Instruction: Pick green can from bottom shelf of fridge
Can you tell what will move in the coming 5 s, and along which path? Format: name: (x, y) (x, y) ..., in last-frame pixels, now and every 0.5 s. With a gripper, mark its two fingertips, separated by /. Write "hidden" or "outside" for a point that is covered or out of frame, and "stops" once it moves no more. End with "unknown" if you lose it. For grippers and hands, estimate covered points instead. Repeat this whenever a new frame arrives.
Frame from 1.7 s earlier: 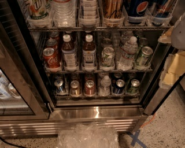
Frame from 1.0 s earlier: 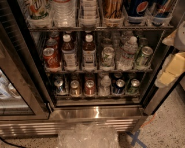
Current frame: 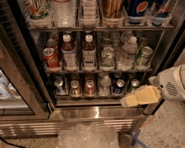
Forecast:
robot gripper: (122, 103)/(149, 79) (119, 101)/(147, 81) (107, 108)/(138, 92) (95, 113)/(128, 104) (92, 109)/(127, 104) (91, 108)/(127, 104) (95, 105)/(130, 105) (93, 105)/(127, 106) (77, 108)/(110, 106) (83, 106)/(115, 109) (93, 103)/(124, 111)

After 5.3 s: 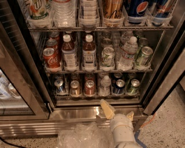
robot gripper: (102, 101)/(133, 112) (103, 100)/(134, 112) (109, 98)/(139, 109) (114, 97)/(144, 105) (114, 99)/(143, 103) (113, 99)/(140, 102) (114, 98)/(138, 101) (114, 97)/(138, 99) (117, 95)/(139, 96) (120, 92)/(140, 93) (122, 90)/(140, 90)

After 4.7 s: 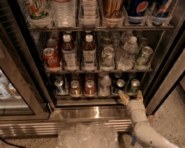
green can: (133, 87) (133, 87) (133, 87) (133, 87) (133, 87) (133, 87) (133, 86) (133, 86) (135, 85) (137, 83) (138, 82)
robot gripper: (120, 91)/(140, 91) (122, 90)/(140, 90) (124, 90)/(140, 90) (124, 90)/(139, 91) (125, 90)/(138, 91) (126, 87)/(139, 88) (127, 84)/(140, 85) (127, 83)/(140, 85) (128, 81)/(142, 83) (130, 79)/(144, 80) (131, 78)/(146, 80)

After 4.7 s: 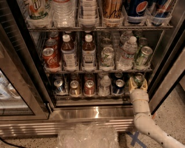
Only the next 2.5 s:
green can: (137, 82) (138, 82) (139, 82) (138, 84) (136, 85) (140, 88)
robot gripper: (131, 78)/(145, 79) (132, 78)/(147, 80) (132, 79)/(148, 80) (131, 81)/(147, 81) (130, 82)/(145, 82) (135, 84)/(150, 86)

